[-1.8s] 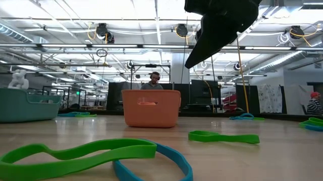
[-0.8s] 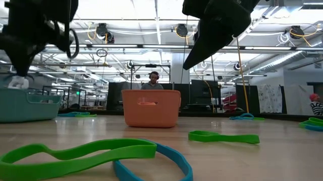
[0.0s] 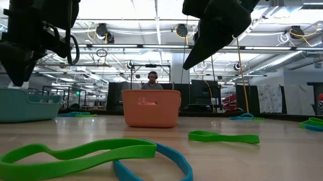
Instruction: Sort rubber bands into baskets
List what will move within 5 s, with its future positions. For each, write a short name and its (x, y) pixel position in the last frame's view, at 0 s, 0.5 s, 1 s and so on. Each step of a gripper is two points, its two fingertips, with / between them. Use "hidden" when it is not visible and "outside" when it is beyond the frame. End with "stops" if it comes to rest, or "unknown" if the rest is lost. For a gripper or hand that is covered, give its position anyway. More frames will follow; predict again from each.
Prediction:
blue rubber band: (152, 164) (152, 164) (152, 164) (152, 164) (152, 164) (152, 164) (152, 164) (149, 164) (144, 164) (149, 114) (108, 101)
green rubber band: (76, 158) (76, 158) (76, 158) (76, 158) (76, 158) (76, 158) (76, 158) (74, 158) (72, 158) (69, 143) (69, 150)
robot's left gripper: (23, 80)/(16, 85) (32, 66)/(22, 64) outside outside outside outside (57, 131)/(19, 126) (150, 135)/(130, 140) (142, 161)/(131, 164) (153, 87)/(153, 87) (125, 56)/(125, 57)

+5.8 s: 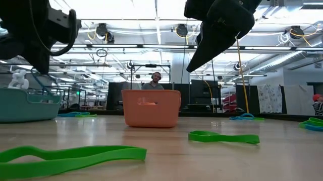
blue rubber band: (44, 82) (47, 74) (46, 69) (36, 75) hidden hidden hidden hidden hidden hidden hidden
robot's left gripper: (43, 72)/(43, 72) (34, 75)/(34, 75) (48, 58)/(48, 59) (35, 69)/(35, 69) (29, 69)/(24, 70) (53, 66)/(50, 69) (77, 85)/(80, 86) (78, 102)/(82, 103) (77, 108)/(81, 110) (76, 117)/(80, 117) (84, 110)/(84, 111)
robot's right gripper: (190, 70)/(188, 72) (190, 70)/(188, 72) (191, 71)/(190, 73) (191, 71)/(190, 73) (191, 71)/(190, 73) (185, 67)/(184, 69) (195, 75)/(193, 75) (209, 84)/(206, 83) (213, 86)/(210, 85) (221, 84)/(217, 84) (212, 81)/(209, 80)

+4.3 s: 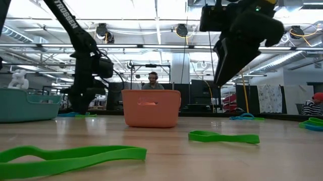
blue rubber band: (69, 115) (69, 115) (86, 96) (56, 76) (36, 80) (27, 86) hidden hidden hidden hidden hidden
robot's left gripper: (75, 117)/(80, 118) (78, 116)/(78, 116) (97, 93)/(98, 93) (65, 72)/(66, 72) (32, 80)/(32, 80) (27, 90)/(27, 90) (30, 92)/(30, 91) (44, 88)/(46, 86) (100, 65)/(101, 61) (119, 26)/(114, 18) (116, 23)/(110, 14)
robot's right gripper: (219, 85)/(216, 85) (217, 83)/(213, 83) (211, 79)/(206, 79) (210, 79)/(206, 79) (206, 77)/(204, 77) (204, 75)/(202, 76) (204, 75)/(201, 76) (202, 74)/(199, 74) (236, 71)/(236, 72) (321, 58)/(315, 66) outside

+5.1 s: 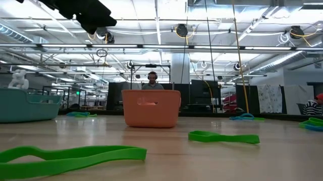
blue rubber band: hidden hidden hidden hidden hidden hidden hidden hidden hidden (182, 2) (128, 37)
robot's left gripper: (116, 23)/(110, 14) (116, 23)/(110, 15) (116, 23)/(110, 15) (116, 24)/(110, 15) (116, 24)/(109, 16) (118, 26)/(112, 18) outside outside outside outside (135, 42)/(135, 42)
robot's right gripper: outside outside outside outside outside outside outside outside outside outside outside/(192, 9)

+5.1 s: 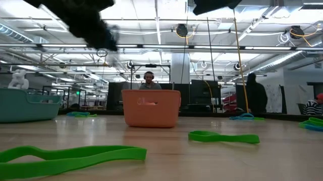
blue rubber band: (114, 46) (36, 79) (26, 90) hidden hidden hidden hidden hidden hidden hidden hidden
blue rubber band: (315, 128) (315, 128) (315, 128) (315, 128) (315, 128) (315, 128) (315, 128) (307, 122) (292, 113) (230, 71) (201, 40)
green rubber band: (313, 124) (313, 124) (313, 124) (313, 124) (313, 124) (313, 124) (313, 124) (310, 122) (305, 120) (234, 102) (202, 110)
robot's left gripper: (116, 50)/(116, 50) (33, 76)/(33, 76) (17, 94)/(17, 94) (11, 95)/(9, 96) (62, 80)/(62, 81) (110, 19)/(105, 13) (106, 32)/(101, 26) (106, 31)/(101, 24) (107, 29)/(102, 22) (113, 17)/(108, 9) (133, 27)/(127, 19)
robot's right gripper: (196, 5)/(194, 14) (206, 16)/(201, 21) (210, 21)/(205, 25) (217, 29)/(211, 32) (252, 68)/(245, 68) (293, 101)/(290, 99) outside/(319, 115) outside (287, 118)/(287, 118) (215, 55)/(215, 55) (197, 32)/(197, 32)

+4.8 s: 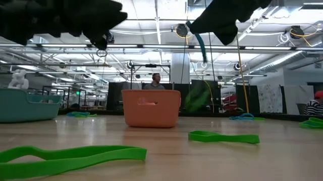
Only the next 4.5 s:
blue rubber band: (198, 41) (205, 38) (174, 27) (155, 21) (151, 28) (142, 41) (66, 81) (33, 92) hidden hidden
green rubber band: (197, 98) (208, 128) stops
robot's left gripper: (126, 15)/(120, 7) (134, 22)/(128, 14) (156, 19)/(150, 9) (158, 16)/(150, 5) (157, 14)/(156, 13) (140, 36)/(140, 35) (57, 83)/(57, 83) (24, 93)/(25, 92) (19, 93)/(19, 92) (48, 87)/(47, 85)
robot's right gripper: (191, 31)/(191, 31) (198, 29)/(198, 29) outside outside outside/(148, 1) (152, 16)/(153, 29) (159, 34)/(160, 46) (159, 34)/(160, 46) (161, 39)/(162, 50) (181, 35)/(181, 46)

